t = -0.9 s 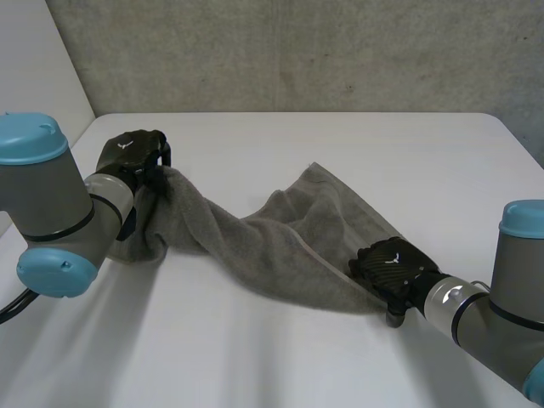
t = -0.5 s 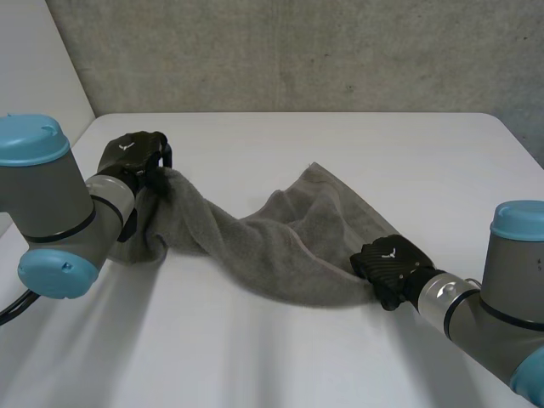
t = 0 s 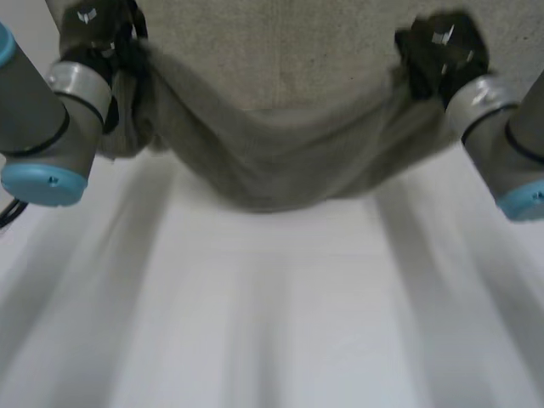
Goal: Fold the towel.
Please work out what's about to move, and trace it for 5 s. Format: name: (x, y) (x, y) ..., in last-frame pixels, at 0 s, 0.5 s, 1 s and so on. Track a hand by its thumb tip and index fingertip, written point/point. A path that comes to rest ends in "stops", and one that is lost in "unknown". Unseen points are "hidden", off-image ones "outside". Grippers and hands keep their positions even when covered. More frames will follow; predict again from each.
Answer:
gray towel: (272, 140) (261, 222) (266, 244) (255, 250) (255, 250) (280, 185) (305, 120) (281, 180) (286, 206) (286, 206) (285, 218)
left robot hand: (140, 70)/(144, 41) (146, 238)/(154, 212) (133, 286)/(150, 256) (142, 217)/(164, 163) (176, 249)/(196, 211) (156, 184)/(168, 151) (136, 118)/(140, 92) (143, 218)/(154, 191) (135, 258)/(147, 231) (121, 247)/(135, 217) (94, 223)/(114, 187)
right robot hand: (418, 95)/(401, 55) (382, 247)/(348, 213) (398, 281)/(358, 243) (409, 279)/(369, 241) (403, 289)/(363, 252) (401, 204)/(370, 164) (400, 119)/(377, 76) (390, 229)/(360, 194) (409, 278)/(381, 240) (456, 261)/(427, 222) (500, 220)/(463, 181)

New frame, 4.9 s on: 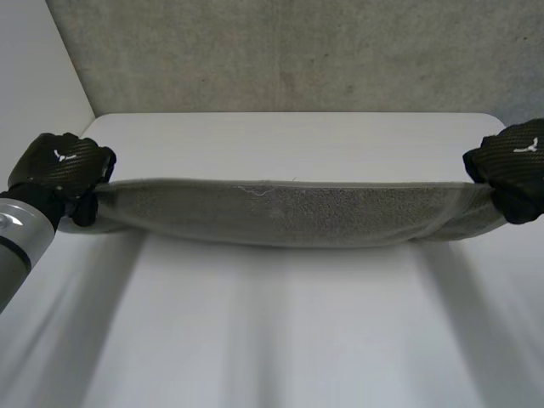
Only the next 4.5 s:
gray towel: (286, 212) (282, 241) (283, 236) (284, 231) (287, 229) (293, 234) (300, 238) (302, 241) (298, 242) (295, 243)
left robot hand: (85, 222)/(105, 184) (133, 229)/(150, 199) (140, 237)/(158, 190) (148, 245)/(165, 181) (153, 248)/(170, 173) (155, 243)/(172, 166) (158, 238)/(174, 160) (167, 236)/(184, 155) (186, 237)/(207, 155) (206, 239)/(229, 155)
right robot hand: (513, 219)/(473, 177) (449, 225)/(420, 197) (446, 239)/(418, 203) (444, 253)/(417, 209) (418, 262)/(390, 215) (358, 264)/(327, 220) (298, 266)/(263, 225) (279, 264)/(244, 225) (321, 254)/(289, 214) (363, 244)/(335, 204)

